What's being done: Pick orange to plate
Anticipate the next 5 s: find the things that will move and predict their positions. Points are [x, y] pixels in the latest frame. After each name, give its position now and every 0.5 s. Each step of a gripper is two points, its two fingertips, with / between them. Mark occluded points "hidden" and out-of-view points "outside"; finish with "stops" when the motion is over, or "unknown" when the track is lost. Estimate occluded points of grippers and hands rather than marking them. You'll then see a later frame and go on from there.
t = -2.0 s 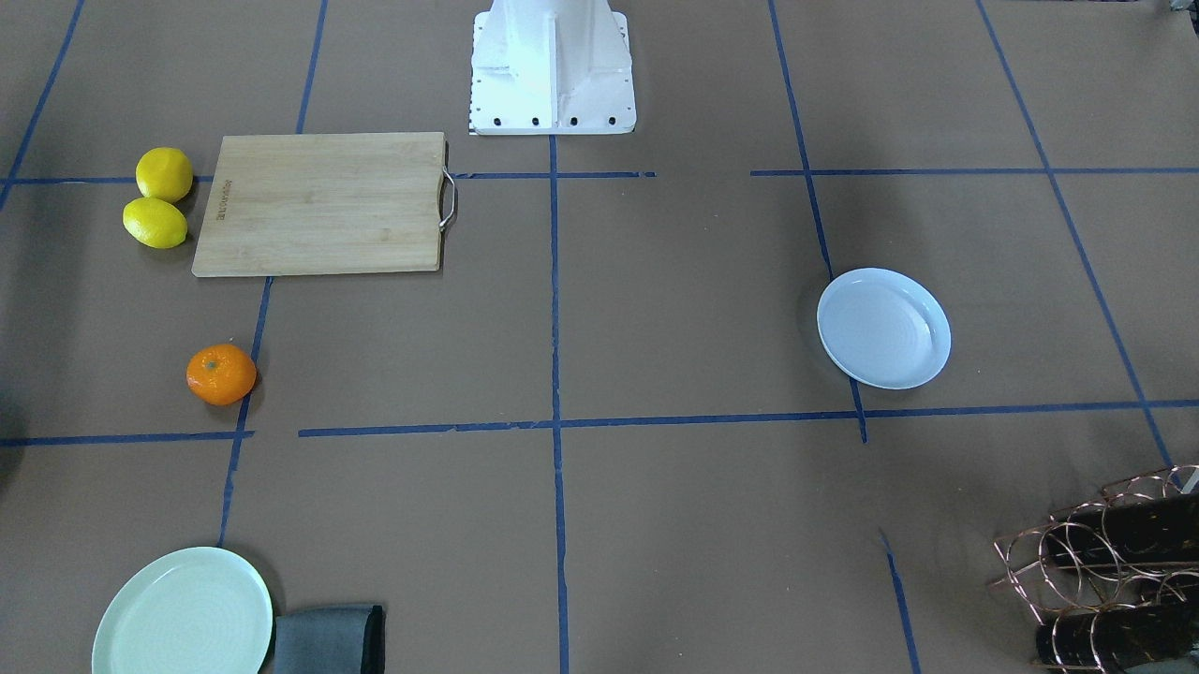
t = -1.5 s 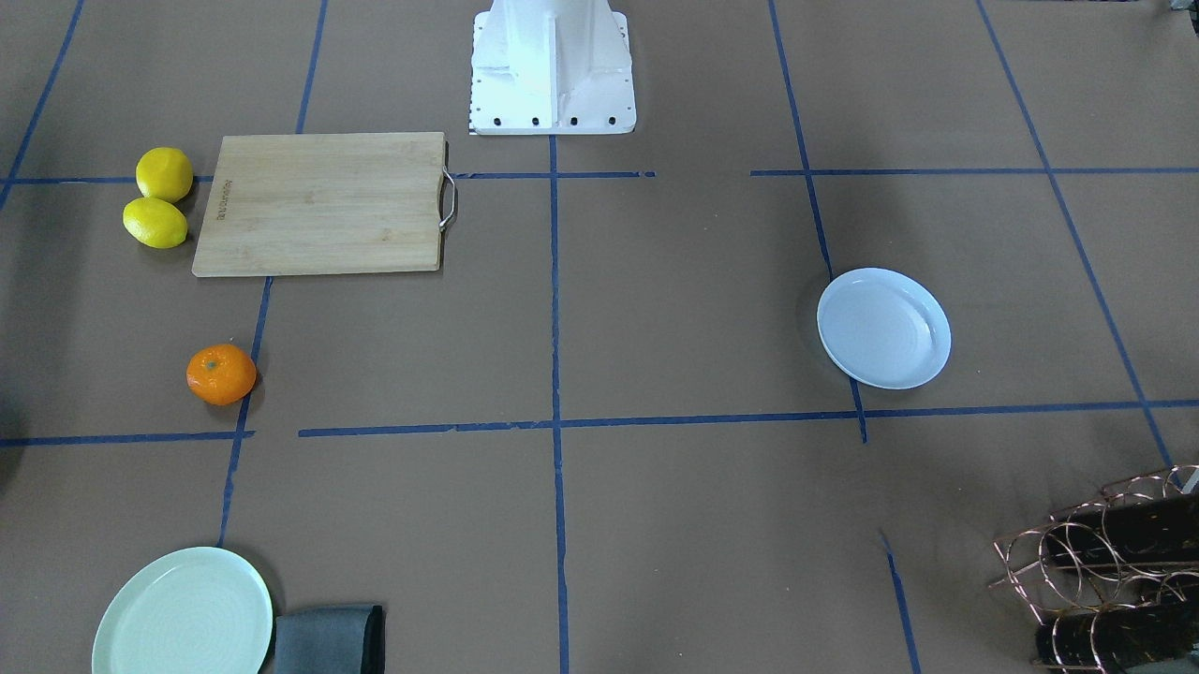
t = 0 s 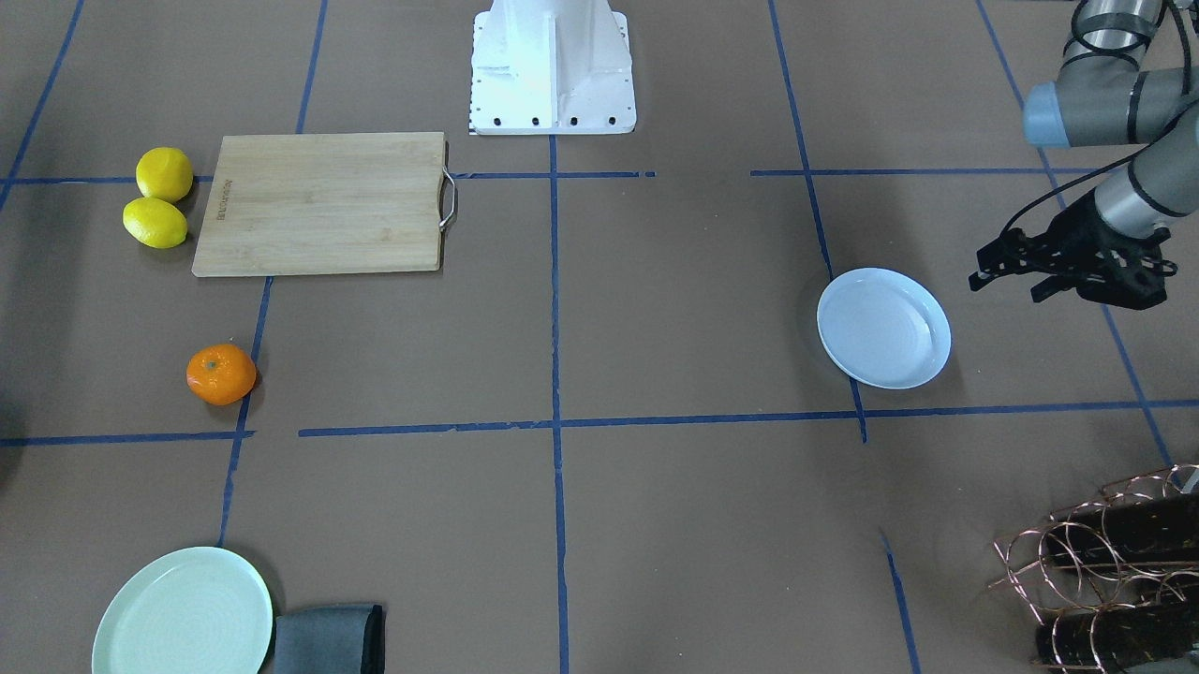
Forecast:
pale blue plate: [882, 328] [882, 328] [882, 328] [844, 324] [744, 316] [645, 308] [582, 308] [560, 319] stops
robot's left gripper: [1034, 297]/[977, 285] [993, 327]/[939, 322] [975, 336]/[927, 332] [954, 335]/[919, 331] [916, 330]/[914, 330] [759, 318]/[758, 318] [617, 292]/[616, 292] [613, 305]/[612, 305] [619, 305]/[602, 306] [626, 294]/[589, 294] [625, 290]/[585, 290]
robot's right gripper: outside outside outside outside outside outside outside outside outside [107, 290]/[27, 311] [219, 328]/[142, 338]

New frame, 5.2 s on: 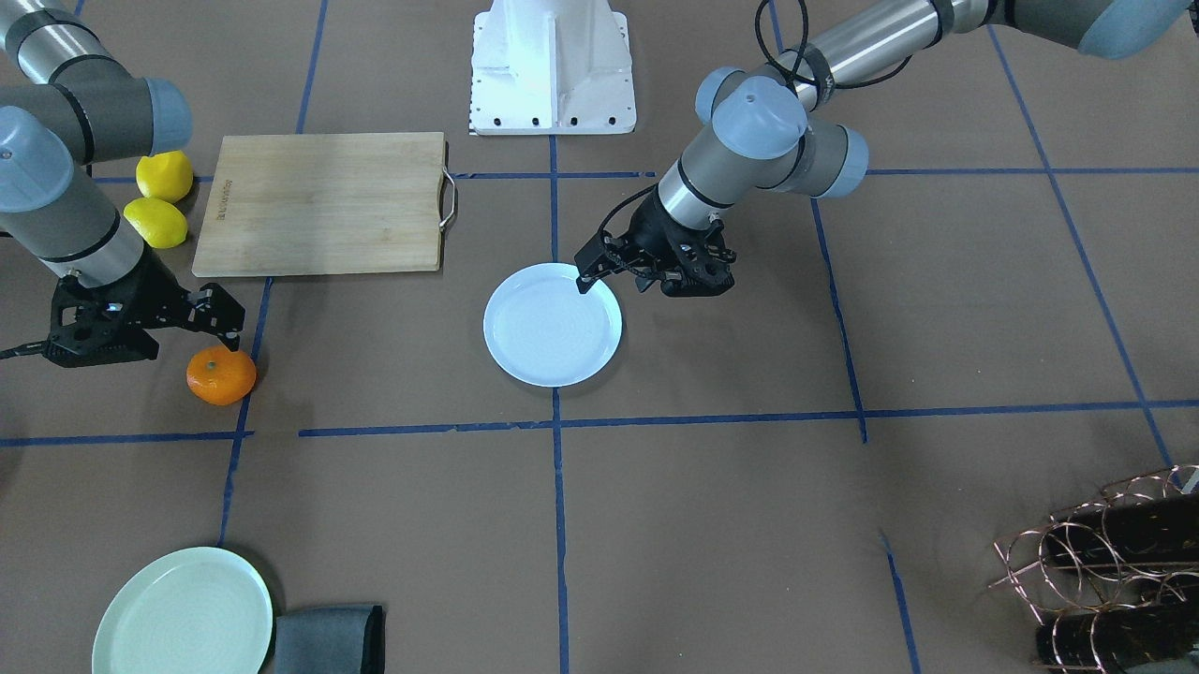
orange: [221, 374] [221, 374] [221, 374] [244, 374] [365, 346] [487, 317] [524, 314] [535, 319] stops
robot's left gripper: [635, 287]/[581, 287] [636, 287]/[582, 287] [636, 288]/[582, 288] [635, 284]/[580, 283] [684, 265]/[628, 255] [779, 264]/[723, 247] [787, 268]/[731, 252] [787, 270]/[732, 255] [788, 271]/[733, 256] [814, 282]/[758, 265] [965, 303]/[901, 280]
robot's right gripper: [235, 348]/[159, 355] [248, 371]/[176, 377] [257, 370]/[186, 376] [264, 377]/[207, 382] [363, 359]/[308, 360] [525, 317]/[473, 319] [564, 309]/[513, 312] [568, 321]/[517, 322] [575, 325]/[514, 326] [539, 301]/[472, 304] [307, 266]/[232, 273]

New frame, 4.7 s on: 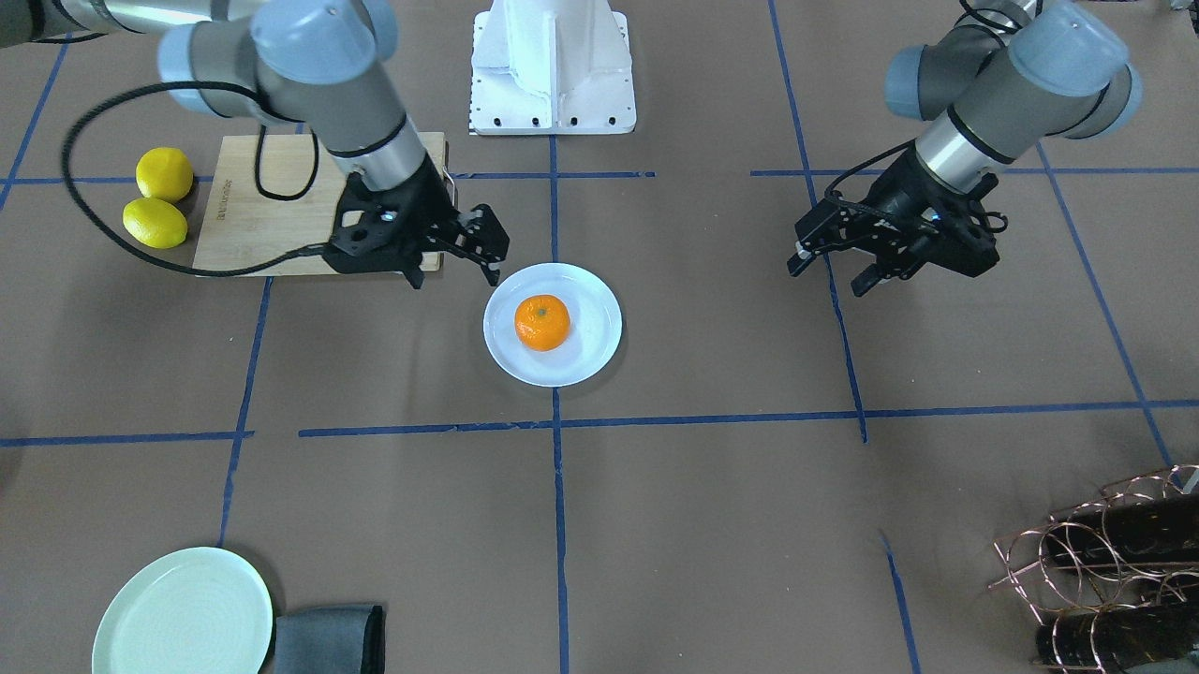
robot's left gripper: [851, 291]/[793, 272] [1024, 303]/[957, 279] outside/[1135, 264] outside outside outside outside outside outside outside outside
robot's right gripper: [491, 283]/[421, 286] [212, 271]/[132, 281] outside outside outside outside outside outside outside outside outside

